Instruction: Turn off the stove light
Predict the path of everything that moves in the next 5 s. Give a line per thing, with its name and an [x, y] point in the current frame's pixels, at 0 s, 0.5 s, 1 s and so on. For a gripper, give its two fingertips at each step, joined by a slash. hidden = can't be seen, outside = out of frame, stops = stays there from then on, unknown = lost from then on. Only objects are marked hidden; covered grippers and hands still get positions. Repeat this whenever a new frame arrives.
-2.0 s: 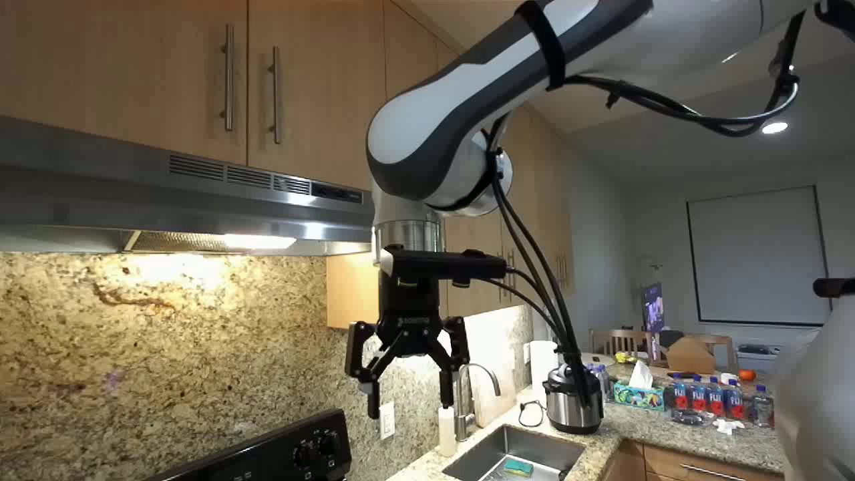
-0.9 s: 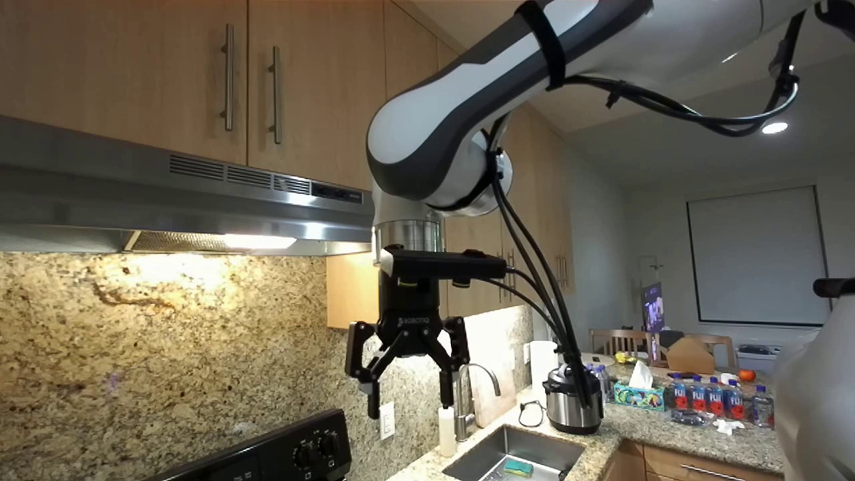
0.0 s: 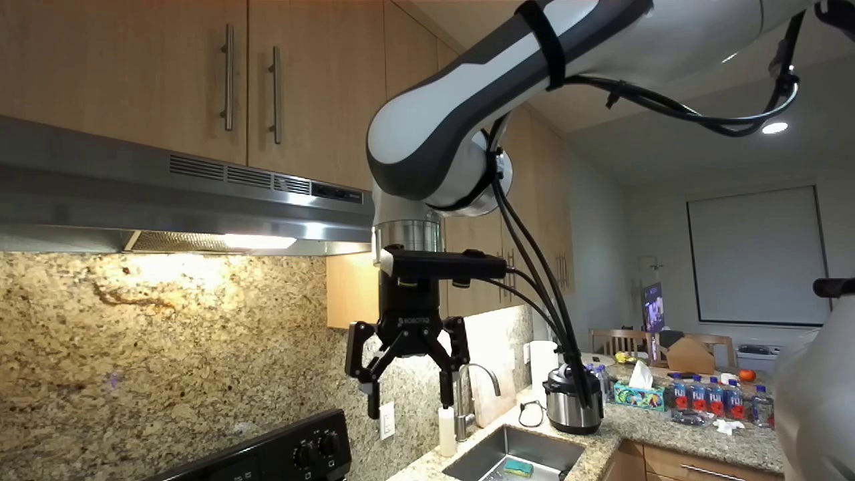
gripper: [446, 403]/[378, 415] [446, 403]/[378, 415] [446, 403]/[378, 415] [446, 403]/[378, 415] [446, 403]/[378, 415] [446, 403]/[378, 415] [446, 403]/[378, 415] [446, 403]/[378, 415] [376, 328]/[302, 328] [295, 177]/[212, 159] [276, 131]/[194, 110]

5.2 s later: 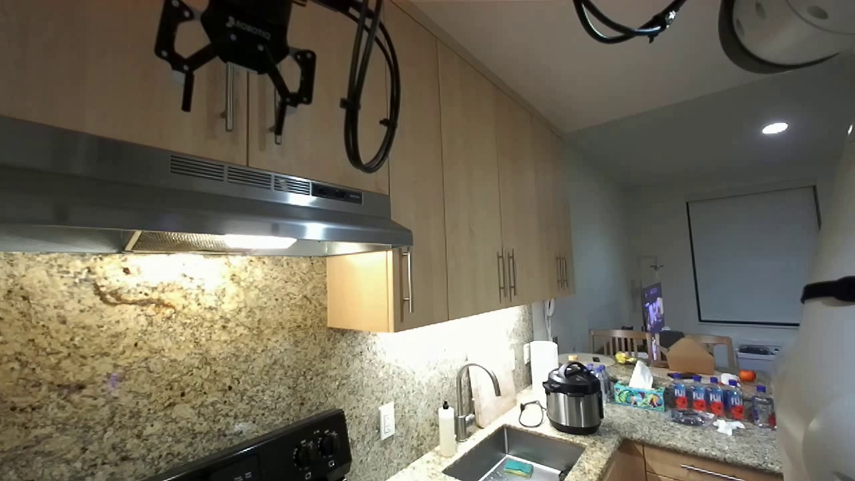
gripper: [276, 132]/[194, 110] [309, 141]/[241, 127] [363, 161]/[311, 155] [367, 166]/[316, 160] [367, 166]/[316, 160] [366, 171]/[316, 163] [376, 186]/[333, 177] [386, 192]/[346, 185] stops

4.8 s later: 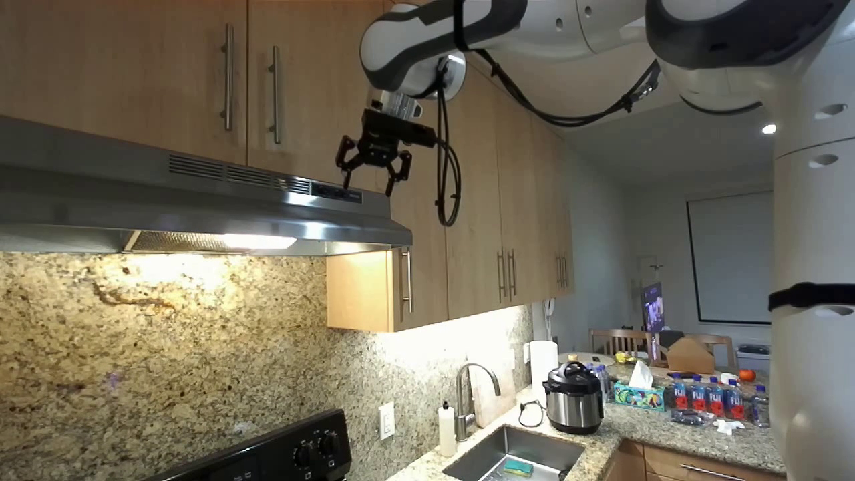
gripper: [387, 195]/[348, 188] [387, 196]/[348, 189] [387, 196]/[348, 189] [383, 193]/[345, 186] [384, 200]/[347, 193] [379, 206]/[344, 199] [373, 206]/[338, 198] stops

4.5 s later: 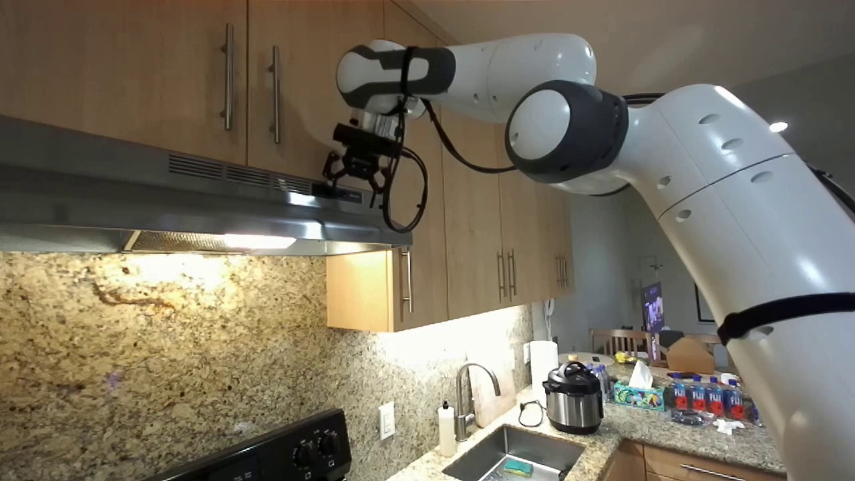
gripper: [371, 207]/[335, 197] [370, 206]/[335, 197] [370, 206]/[335, 197] [373, 204]/[337, 195] [383, 202]/[348, 193] [382, 206]/[347, 198] [381, 207]/[345, 199] [378, 205]/[343, 196] [377, 202]/[342, 193] [378, 204]/[344, 194] [386, 211]/[352, 203]

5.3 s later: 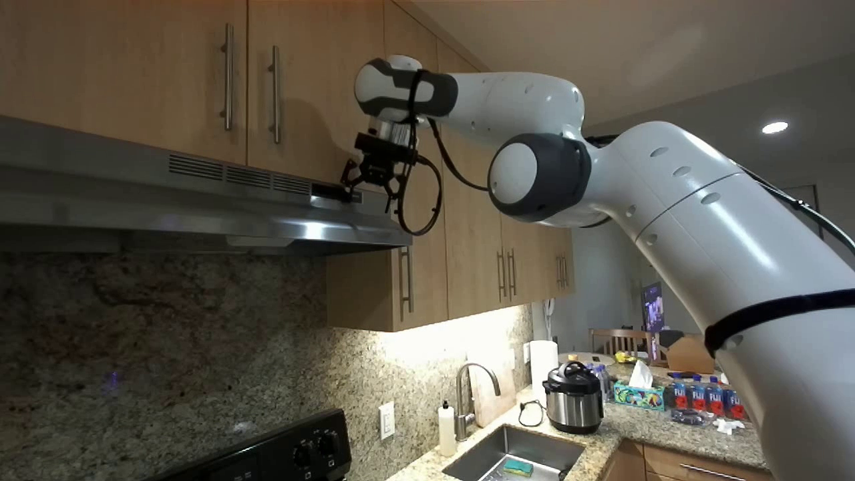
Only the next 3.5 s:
gripper: [386, 212]/[352, 203] [387, 210]/[354, 201] [385, 193]/[351, 181] [387, 181]/[347, 171] [402, 184]/[360, 178] [410, 203]/[368, 194] [445, 230]/[404, 226] [447, 231]/[406, 228]

